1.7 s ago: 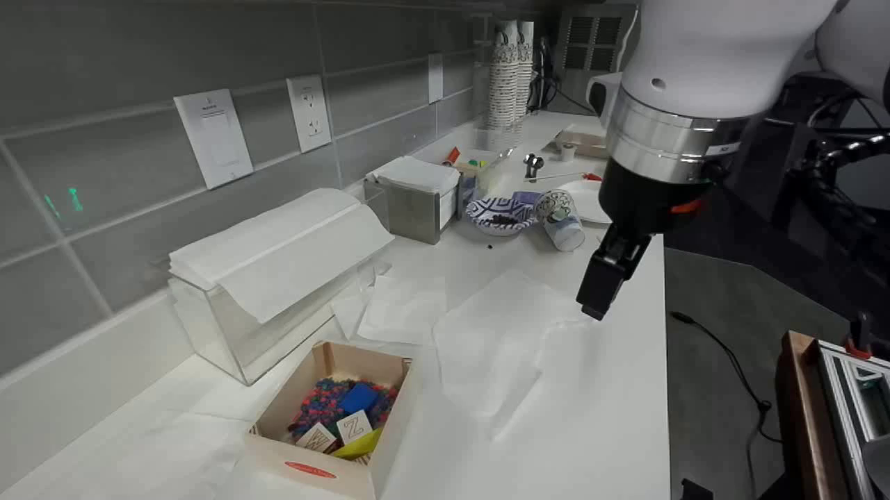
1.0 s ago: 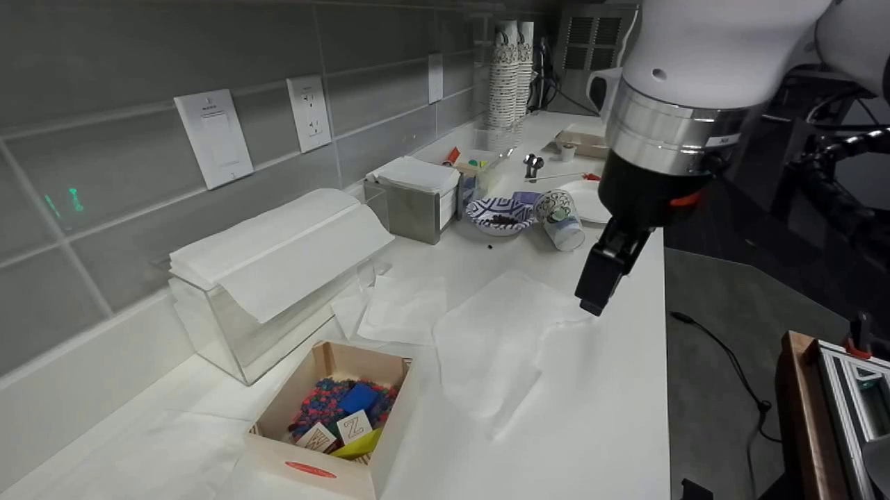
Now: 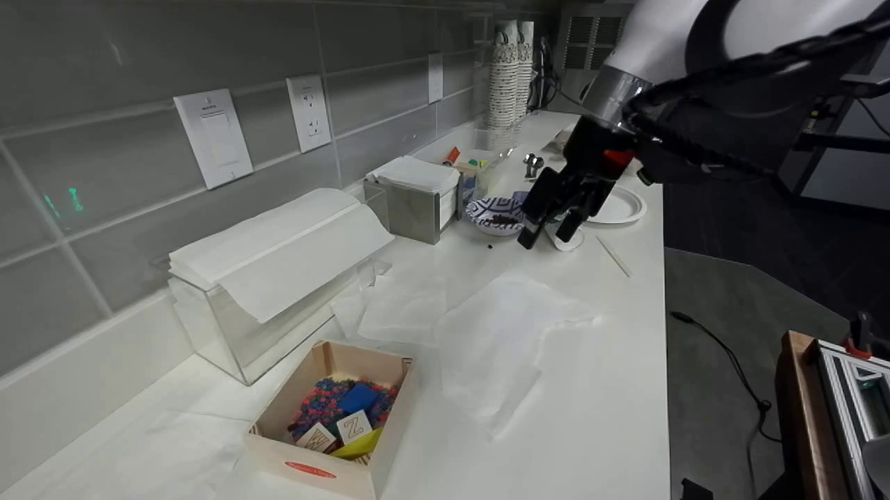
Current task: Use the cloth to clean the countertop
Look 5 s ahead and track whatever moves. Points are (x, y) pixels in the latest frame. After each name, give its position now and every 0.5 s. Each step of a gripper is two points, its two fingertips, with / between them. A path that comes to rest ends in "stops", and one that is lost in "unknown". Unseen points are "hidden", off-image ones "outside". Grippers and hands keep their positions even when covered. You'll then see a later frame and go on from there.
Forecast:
white paper towel: (501, 343) (501, 343) (501, 344) (508, 342) (526, 331) (552, 315) (616, 265) (626, 256) (628, 254) (622, 256) (608, 263)
gripper: (559, 239)/(525, 246) (558, 280)/(526, 292) (551, 302)/(520, 324) (537, 307)/(521, 322) (540, 309)/(539, 309) (578, 285)/(577, 286) (648, 241)/(647, 241) (664, 220)/(664, 220) (662, 229)/(661, 229) (657, 241)/(656, 241) (627, 247)/(626, 248)

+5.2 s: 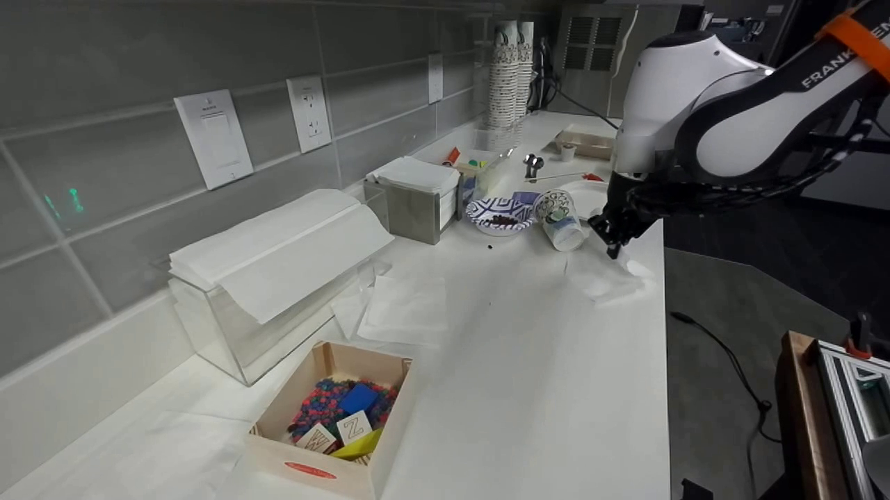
white paper towel: (602, 265) (587, 271) (576, 282) (595, 281) (612, 275) (603, 278) (609, 276) (617, 275) (598, 275) (558, 268) (519, 256)
gripper: (612, 255)/(612, 255) (589, 264)/(589, 265) (568, 281)/(567, 281) (592, 284)/(592, 284) (611, 266)/(610, 266) (589, 271)/(589, 271) (607, 277)/(607, 277) (616, 267)/(615, 268) (608, 284)/(607, 284) (586, 286)/(585, 287) (541, 222)/(541, 222)

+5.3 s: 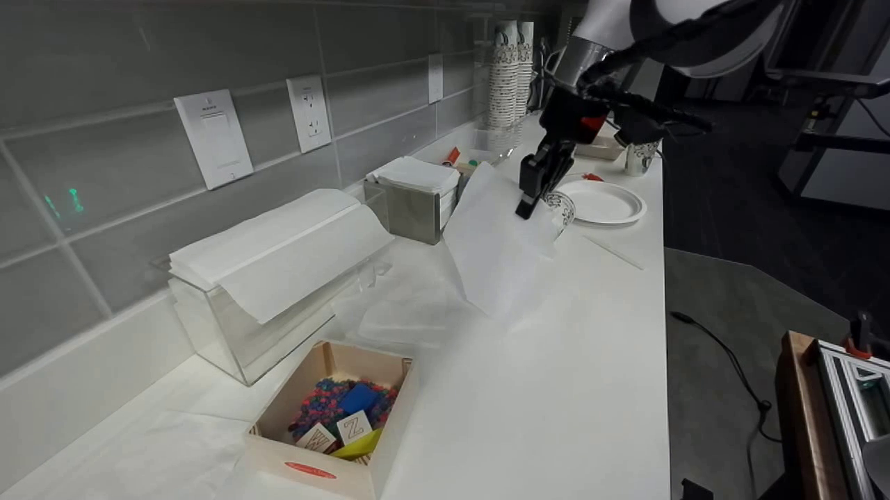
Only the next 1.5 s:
white paper towel: (498, 243) (489, 280) (495, 296) (499, 300)
gripper: (523, 216)/(523, 216) (512, 252)/(511, 252) (525, 267)/(516, 273) (553, 236)/(530, 262)

